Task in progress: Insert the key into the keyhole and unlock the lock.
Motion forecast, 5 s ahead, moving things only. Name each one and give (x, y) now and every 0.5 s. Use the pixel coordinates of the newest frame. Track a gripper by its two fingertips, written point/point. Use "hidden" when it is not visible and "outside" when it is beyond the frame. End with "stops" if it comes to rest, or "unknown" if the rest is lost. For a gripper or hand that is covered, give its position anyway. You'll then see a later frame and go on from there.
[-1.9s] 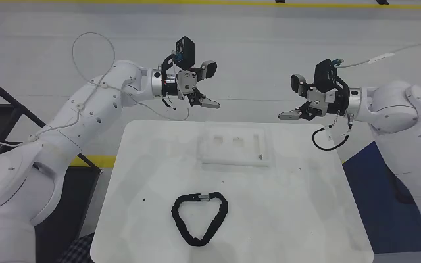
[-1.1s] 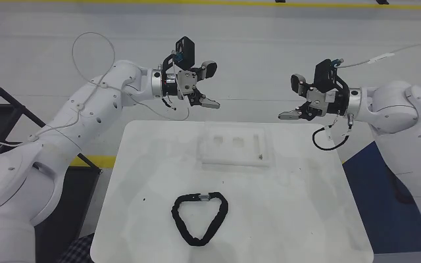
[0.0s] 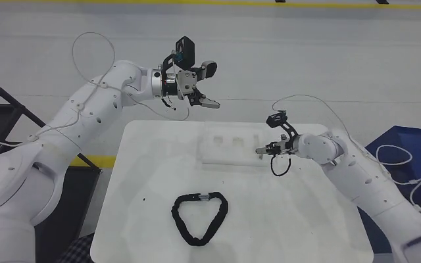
silver key: (261, 157) hidden hidden hidden hidden hidden hidden (259, 151) (261, 145) (264, 137) (272, 134)
robot's right gripper: (255, 152)/(280, 141) (241, 157)/(271, 153) (241, 157)/(271, 153) (242, 161)/(271, 155) (251, 158)/(265, 157) (254, 158)/(263, 157) (257, 158)/(260, 158) (259, 153)/(260, 153) (259, 145)/(260, 145) (262, 137)/(263, 137) (275, 134)/(276, 134)

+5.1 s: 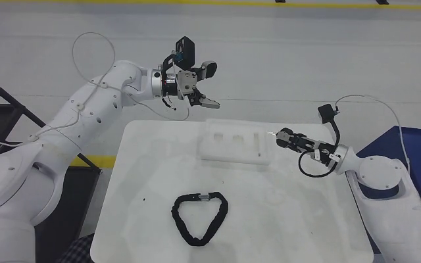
robot's left gripper: (216, 68)/(219, 110) (218, 70)/(221, 112) (209, 106)/(207, 145) (217, 148)/(208, 186) (218, 166)/(205, 202) (218, 166)/(205, 202) (210, 173)/(201, 211) (203, 184)/(194, 223) (203, 180)/(194, 217) (206, 186)/(200, 212) (207, 197)/(207, 198)

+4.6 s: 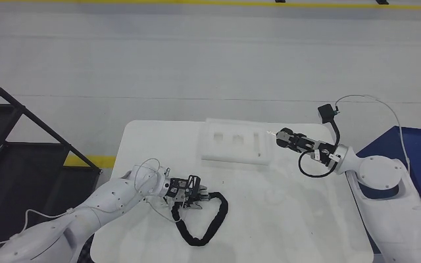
silver key: (274, 134) (274, 134) (272, 139) (262, 159) (256, 165) (256, 165) (257, 165) (255, 168) (258, 162) stops
black chain lock: (200, 218) (204, 214) (210, 206) (222, 183) (228, 175) (230, 168) (232, 174) (236, 167) (237, 170) stops
robot's left gripper: (206, 188)/(200, 211) (210, 195)/(210, 196) (222, 186)/(222, 187) (229, 168)/(228, 170) (239, 160)/(239, 162) (239, 160)/(239, 161) (243, 161)/(242, 162) (245, 157)/(245, 159) stops
robot's right gripper: (275, 134)/(276, 134) (275, 134)/(276, 134) (272, 139)/(272, 140) (264, 160)/(264, 160) (256, 165)/(257, 165) (256, 165)/(257, 165) (258, 167)/(258, 167) (253, 168)/(254, 168) (256, 162)/(257, 162) stops

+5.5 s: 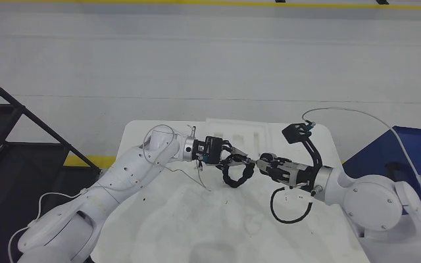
robot's right gripper: (256, 162)/(256, 162) (254, 162)/(254, 162) (253, 162)/(254, 162) (252, 162)/(252, 162) (251, 170)/(252, 169) stops

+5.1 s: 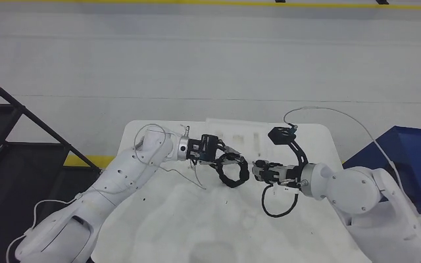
silver key: (254, 166) (259, 167) (256, 180) (247, 186) (239, 191) (239, 191) (237, 193) (236, 193) (235, 192) (234, 189) (241, 175)
black chain lock: (232, 170) (225, 178) (216, 179) (211, 180) (206, 180) (197, 174) (190, 174) stops
robot's left gripper: (241, 158)/(241, 159) (231, 161)/(231, 162) (220, 164)/(220, 166) (213, 164)/(213, 165) (212, 166)/(212, 167) (200, 158)/(200, 160) (191, 157)/(191, 158) (187, 157)/(187, 159) stops
robot's right gripper: (251, 169)/(251, 169) (256, 171)/(257, 171) (253, 182)/(254, 182) (253, 189)/(254, 188) (245, 189)/(251, 187) (234, 196)/(241, 191) (230, 198)/(239, 191) (229, 199)/(238, 193) (228, 195)/(236, 189) (232, 189)/(232, 189) (233, 180)/(233, 180)

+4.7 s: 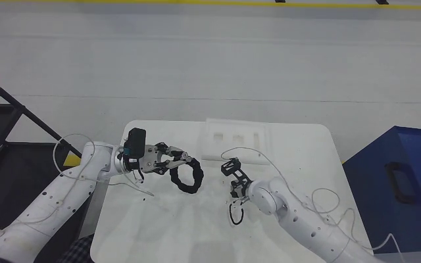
silver key: (234, 187) (246, 166) (253, 156) (259, 149) (260, 149) (260, 150) (262, 149) (263, 150) (263, 149) (262, 151) (261, 153)
robot's right gripper: (231, 188)/(231, 188) (242, 169)/(242, 169) (256, 151)/(256, 151) (259, 146)/(259, 146) (261, 146)/(261, 146) (261, 148)/(261, 148) (263, 146)/(263, 146) (264, 147)/(264, 147) (263, 148)/(263, 148) stops

